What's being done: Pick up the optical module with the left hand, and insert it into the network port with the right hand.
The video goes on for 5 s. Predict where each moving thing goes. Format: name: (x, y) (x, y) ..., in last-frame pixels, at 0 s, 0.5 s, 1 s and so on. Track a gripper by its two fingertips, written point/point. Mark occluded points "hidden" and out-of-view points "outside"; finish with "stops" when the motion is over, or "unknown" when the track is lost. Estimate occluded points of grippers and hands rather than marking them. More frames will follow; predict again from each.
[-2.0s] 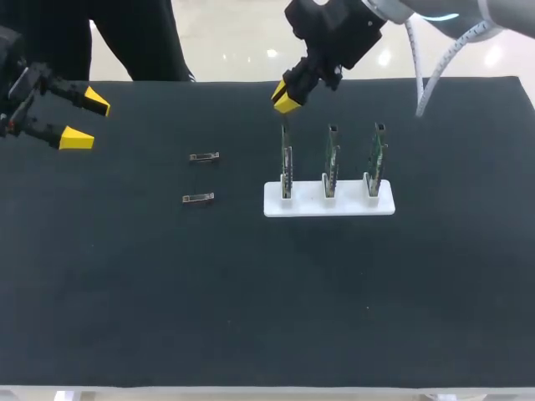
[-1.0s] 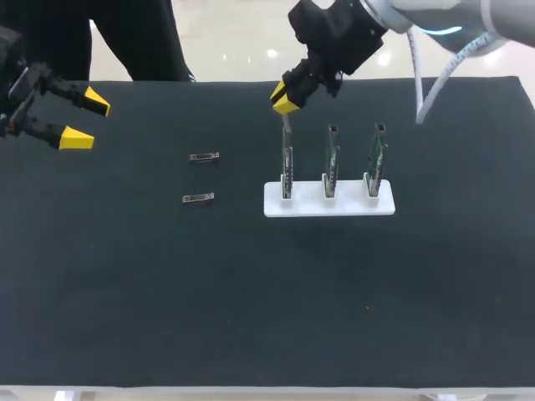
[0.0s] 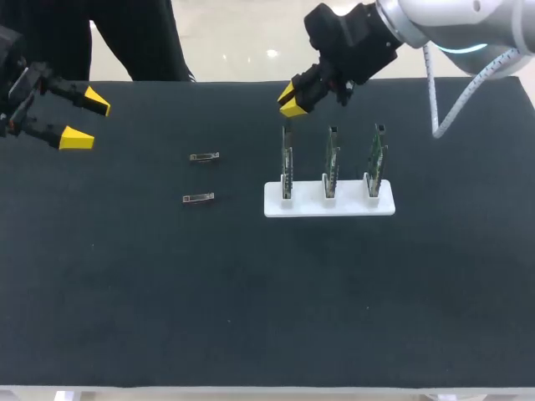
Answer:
small metal optical module: (289, 120) (288, 116) (288, 118) (288, 120) (288, 122) (287, 125) (287, 127) (287, 130) (287, 132) stops
robot's right gripper: (285, 112)/(284, 106) (283, 107)/(282, 101) (282, 109)/(281, 103) (283, 112)/(282, 106) (284, 116)/(283, 110) (283, 115)/(283, 109) (279, 110)/(277, 84) (279, 100)/(279, 90) (281, 111)/(281, 111) (282, 119)/(282, 118) (283, 124)/(283, 124)

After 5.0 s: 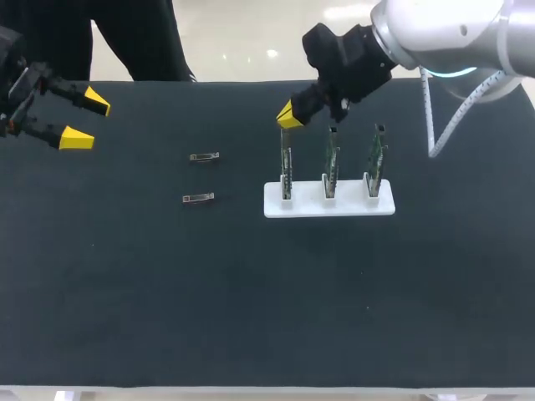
robot's left gripper: (110, 106)/(91, 146) (110, 106)/(91, 146) (110, 106)/(91, 146) (110, 106)/(91, 146) (110, 106)/(91, 146) (110, 106)/(91, 146) (110, 106)/(91, 146) (110, 107)/(90, 147) (92, 126)/(82, 161) (110, 134)/(106, 165) (111, 135)/(111, 167)
robot's right gripper: (283, 124)/(283, 124) (282, 125)/(282, 125) (285, 104)/(285, 104) (319, 88)/(319, 88) (389, 80)/(389, 79) (430, 77)/(429, 77) (434, 89)/(424, 65) (436, 97)/(422, 58) stops

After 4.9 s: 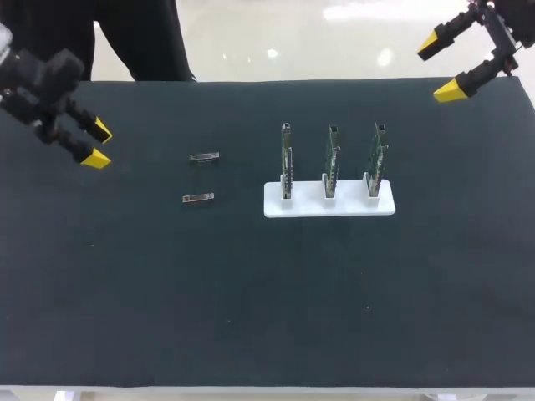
robot's left gripper: (107, 136)/(104, 167) (136, 140)/(140, 177) (158, 145)/(157, 178) (168, 157)/(168, 189) (177, 169)/(180, 201) (182, 180)/(185, 213) (183, 181)/(187, 213) (188, 190)/(190, 207) (187, 189)/(189, 201) (182, 176)/(187, 207) (186, 182)/(191, 213)

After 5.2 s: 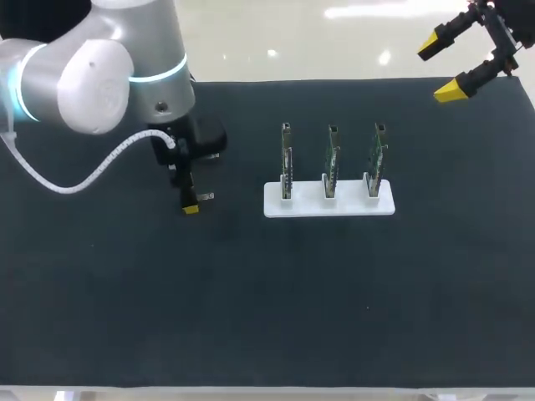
small metal optical module: (198, 198) (199, 198) (201, 182) (192, 154) (183, 125) (174, 97) (189, 91) (204, 85) (224, 82) (251, 84) (283, 84)
robot's left gripper: (187, 183)/(193, 215) (188, 194)/(191, 209) (190, 181)/(193, 194) (187, 151)/(189, 164) (175, 123)/(175, 138) (168, 103)/(167, 120) (163, 106)/(163, 124) (188, 92)/(189, 110) (231, 88)/(231, 106) (253, 90)/(252, 107) (285, 90)/(285, 106)

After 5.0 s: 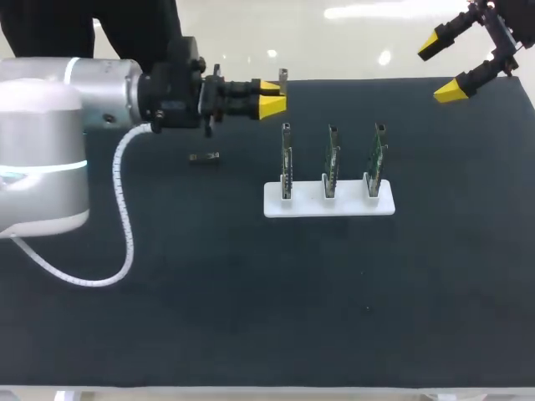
small metal optical module: (283, 84) (299, 86) stops
robot's left gripper: (285, 90)/(285, 106) (301, 93)/(303, 108) stops
robot's right gripper: (436, 97)/(422, 58) (436, 97)/(422, 58) (436, 97)/(422, 58) (396, 75)/(385, 38) (330, 63)/(329, 29) (311, 80)/(314, 43) (300, 93)/(306, 54) (299, 94)/(304, 61) (296, 89)/(299, 72) (298, 84)/(299, 78) (298, 84)/(299, 77)

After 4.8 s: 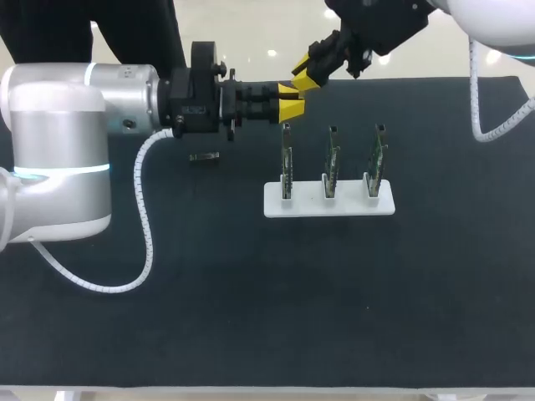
small metal optical module: (301, 87) (301, 87) (301, 89) (302, 91) (303, 91) (304, 91) (306, 89) (320, 84) (328, 88) (329, 99) (333, 110)
robot's left gripper: (301, 93)/(303, 109) (300, 86)/(304, 116) (300, 83)/(304, 120) (279, 90)/(281, 126) (221, 100)/(218, 135) (183, 94)/(177, 129) (167, 91)/(153, 126) stops
robot's right gripper: (298, 84)/(298, 77) (297, 84)/(298, 78) (298, 83)/(298, 77) (299, 83)/(300, 76) (300, 82)/(301, 75) (301, 83)/(301, 76) (302, 82)/(303, 75) (317, 76)/(317, 69) (325, 79)/(324, 73) (325, 92)/(324, 85) (332, 102)/(331, 96)

